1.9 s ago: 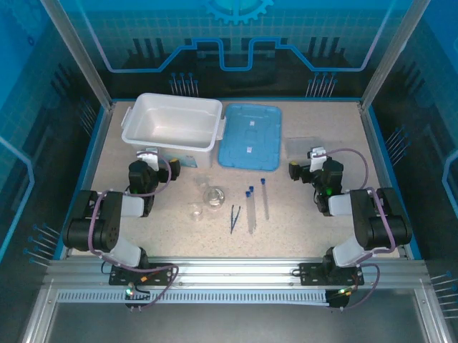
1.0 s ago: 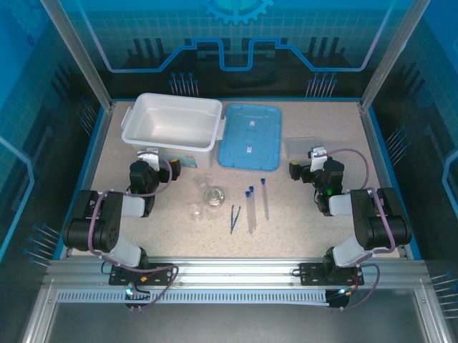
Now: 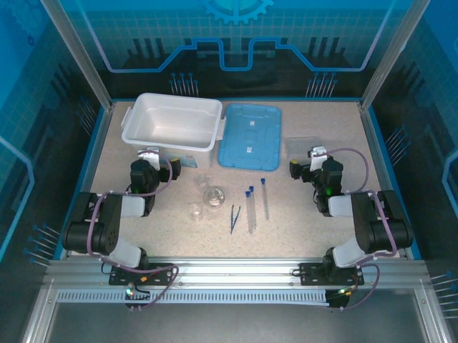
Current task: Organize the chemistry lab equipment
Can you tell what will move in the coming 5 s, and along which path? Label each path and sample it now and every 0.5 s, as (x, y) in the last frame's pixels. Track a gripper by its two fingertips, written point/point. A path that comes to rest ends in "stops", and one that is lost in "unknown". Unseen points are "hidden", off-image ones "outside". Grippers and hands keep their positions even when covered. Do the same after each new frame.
blue-capped test tube: (265, 199) (265, 199) (265, 199) (265, 199) (265, 199) (265, 199) (265, 199) (267, 198) (272, 195) (277, 193) (277, 175)
robot's left gripper: (151, 158)/(175, 159) (154, 157)/(180, 158) (156, 166)/(184, 165) (185, 166)/(208, 171) (207, 174)/(226, 181) (212, 176)/(229, 182) (214, 175)/(230, 181) (215, 173)/(232, 180) (215, 172)/(237, 180) (225, 168)/(246, 175) (241, 173)/(255, 177)
robot's right gripper: (295, 160)/(318, 156) (300, 146)/(326, 145) (292, 144)/(319, 147) (264, 175)/(287, 170) (258, 191)/(273, 187) (257, 190)/(267, 188) (262, 188)/(270, 187) (262, 188)/(268, 187) (263, 188)/(266, 187) (271, 185)/(273, 185) (277, 159)/(279, 160)

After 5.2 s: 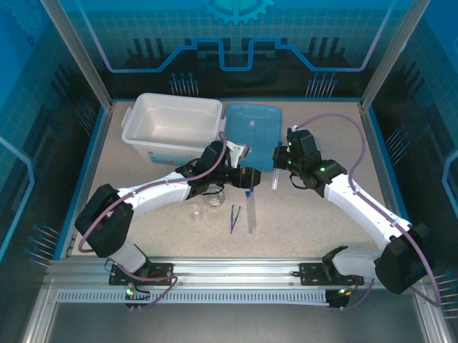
blue-capped test tube: (277, 166) (269, 161) (269, 163) (270, 164) (270, 164) (267, 164) (262, 166) (263, 168) (266, 167) (269, 166) (276, 156)
robot's left gripper: (248, 173)/(261, 176) (261, 173)/(271, 175) (266, 172)/(272, 173) (267, 173)/(271, 174) (269, 175)/(271, 175) (263, 175)/(265, 176) (258, 175)/(260, 176) (260, 177)/(262, 178) (260, 179)/(261, 180) (256, 177)/(262, 183) (244, 169)/(257, 180)
robot's right gripper: (277, 152)/(280, 153) (272, 148)/(275, 149) (272, 150)/(275, 151) (274, 150)/(277, 151) (274, 150)/(276, 151) (280, 145)/(291, 151) (270, 151)/(281, 156) (265, 155)/(274, 159) (268, 156)/(272, 157) (270, 158)/(272, 159) (281, 145)/(284, 145)

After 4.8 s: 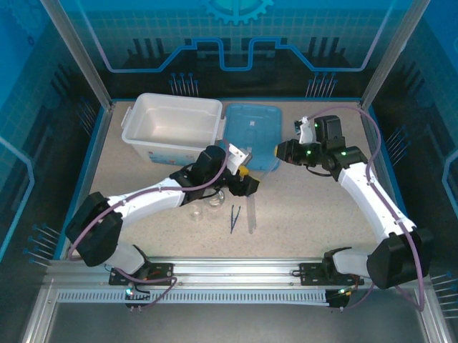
blue-capped test tube: (273, 163) (280, 146) hidden hidden hidden hidden hidden hidden hidden (291, 136) (291, 136)
robot's left gripper: (248, 172)/(259, 182) (237, 172)/(252, 182) (234, 177)/(250, 188) (233, 178)/(249, 189) (232, 180)/(249, 190) (231, 181)/(248, 191) (231, 181)/(247, 192) (231, 181)/(247, 192) (232, 177)/(249, 187) (218, 168)/(236, 175) (217, 171)/(235, 176)
robot's right gripper: (275, 152)/(278, 153) (282, 134)/(286, 134) (283, 119)/(287, 119) (294, 114)/(297, 115) (296, 118)/(300, 119) (295, 118)/(298, 119) (294, 119)/(299, 120) (291, 118)/(302, 120) (291, 116)/(307, 119) (264, 170)/(276, 169) (256, 201)/(266, 199)

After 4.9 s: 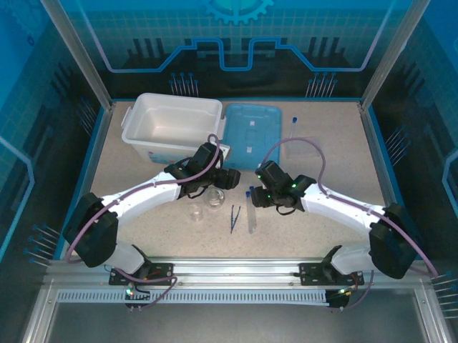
blue-capped test tube: (253, 207) (253, 207) (253, 207) (254, 207) (262, 206) (269, 205) (270, 204) (271, 204) (272, 204) (276, 194) (277, 175)
robot's left gripper: (218, 170)/(235, 176) (216, 174)/(233, 180) (216, 174)/(233, 180) (215, 174)/(233, 180) (215, 174)/(233, 179) (215, 174)/(233, 180) (216, 174)/(233, 180) (216, 174)/(234, 180) (217, 175)/(235, 181) (228, 177)/(245, 183) (254, 179)/(266, 182)
robot's right gripper: (256, 197)/(266, 195) (252, 204)/(262, 202) (252, 204)/(261, 203) (252, 204)/(261, 203) (260, 202)/(267, 201) (264, 198)/(271, 197) (269, 196)/(276, 195) (267, 197)/(274, 196) (268, 197)/(271, 196) (273, 183)/(275, 183) (278, 166)/(280, 166)

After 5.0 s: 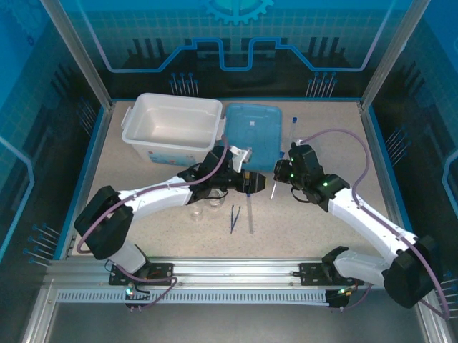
blue-capped test tube: (277, 175) (274, 167) (271, 168) (268, 169) (266, 169) (264, 172) (264, 176) (265, 175) (272, 169) (285, 152) (299, 136)
robot's left gripper: (255, 179)/(267, 182) (264, 181)/(273, 182) (267, 182)/(270, 182) (264, 185)/(266, 185) (260, 184)/(262, 185) (259, 184)/(260, 186) (260, 187)/(261, 188) (258, 185)/(262, 189) (253, 178)/(262, 188) (244, 177)/(255, 185) (245, 184)/(257, 192)
robot's right gripper: (278, 166)/(280, 166) (276, 157)/(277, 158) (273, 157)/(274, 158) (276, 155)/(283, 160) (280, 146)/(290, 151) (271, 154)/(279, 158) (268, 157)/(272, 159) (269, 157)/(271, 158) (276, 157)/(278, 158) (297, 142)/(300, 143) (306, 129)/(309, 130)

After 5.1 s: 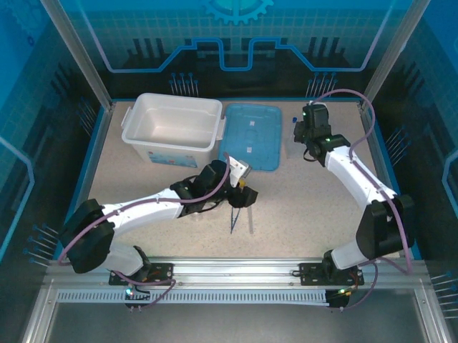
blue-capped test tube: (301, 133) hidden hidden hidden hidden hidden hidden hidden (296, 144) stops
robot's left gripper: (244, 184)/(256, 193) (240, 187)/(252, 196) (238, 188)/(250, 197) (238, 188)/(250, 197) (237, 189)/(249, 198) (237, 189)/(249, 198) (237, 189)/(249, 198) (234, 187)/(247, 196) (225, 177)/(238, 184) (217, 175)/(231, 180) (212, 174)/(227, 179)
robot's right gripper: (304, 128)/(308, 128) (298, 120)/(302, 121) (296, 124)/(300, 124) (296, 126)/(300, 127) (296, 127)/(300, 128) (294, 127)/(301, 128) (293, 127)/(304, 128) (289, 127)/(301, 128) (265, 177)/(273, 176) (253, 194)/(260, 193) (246, 201)/(254, 199)

